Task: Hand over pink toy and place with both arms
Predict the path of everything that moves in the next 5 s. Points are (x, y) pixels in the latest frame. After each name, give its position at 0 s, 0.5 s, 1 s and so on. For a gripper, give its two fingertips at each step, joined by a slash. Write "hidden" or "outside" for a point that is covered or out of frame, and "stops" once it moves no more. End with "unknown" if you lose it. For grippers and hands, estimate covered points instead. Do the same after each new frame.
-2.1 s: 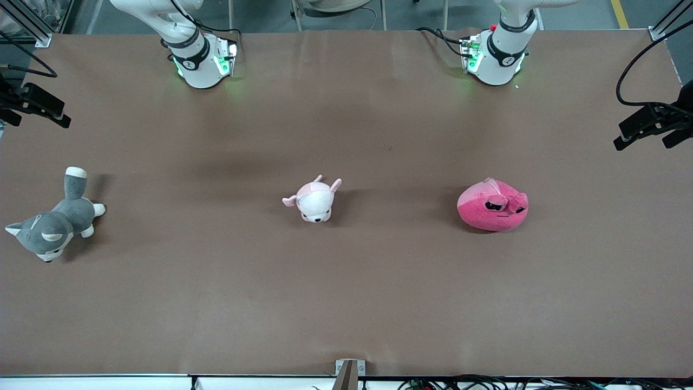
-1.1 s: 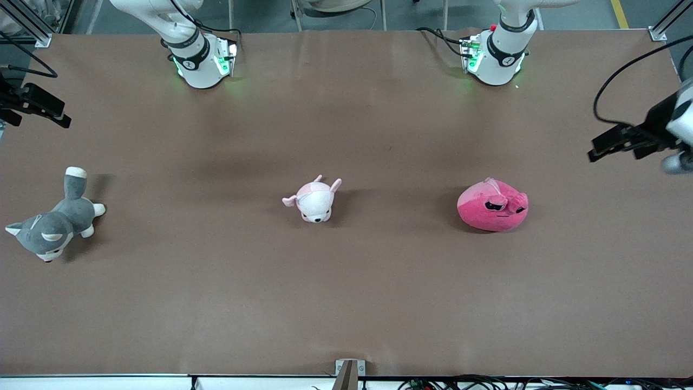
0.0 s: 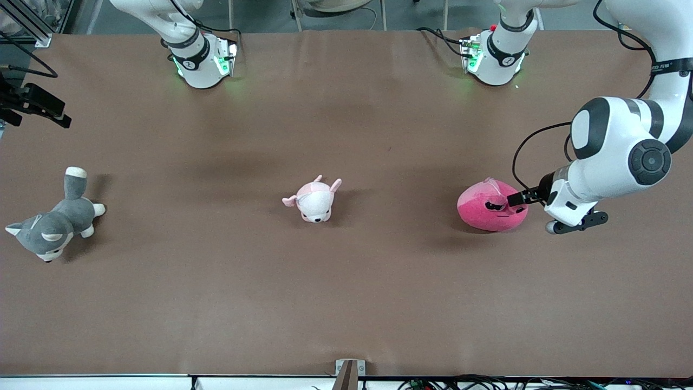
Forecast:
bright pink round plush toy: (493, 206) (493, 206) (497, 209) (497, 213) (445, 198) (365, 155) (335, 140) (331, 138) (330, 139) (332, 139) (288, 159)
robot's left gripper: (510, 202)/(541, 195) (510, 203)/(536, 197) (514, 203)/(524, 200) (516, 200)/(520, 199) (463, 177)/(466, 176) (371, 129)/(375, 128) (332, 113)/(336, 112) (330, 113)/(334, 113) (330, 114)/(334, 113) (330, 114)/(334, 113) (324, 115)/(341, 113)
robot's right gripper: (21, 122)/(67, 124) (13, 122)/(59, 125) (31, 151)/(74, 154) (48, 164)/(87, 171) (140, 147)/(168, 170) (227, 125)/(248, 154) (273, 110)/(291, 139) (291, 111)/(308, 139) (301, 111)/(313, 130) (305, 121)/(308, 126) (289, 132)/(292, 137)

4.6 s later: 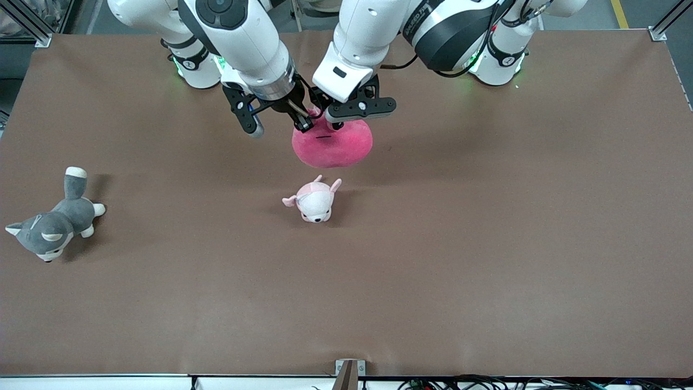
bright pink round plush toy: (332, 140) (270, 167) (222, 184) (201, 191) (198, 196) stops
robot's left gripper: (330, 114)/(335, 113) (324, 119)/(351, 116) (408, 113)/(452, 108) (510, 111)/(557, 106) (581, 122)/(627, 119) (583, 130)/(629, 127) (586, 133)/(632, 130) (590, 136)/(635, 132) (597, 139)/(641, 134) stops
robot's right gripper: (305, 121)/(308, 126) (267, 142)/(270, 147) (176, 175)/(179, 178) (178, 180)/(182, 185) (152, 179)/(171, 196) (89, 191)/(123, 199) (50, 187)/(91, 190) (47, 177)/(88, 181) (40, 146)/(82, 150) (28, 111)/(71, 115) (21, 108)/(67, 112)

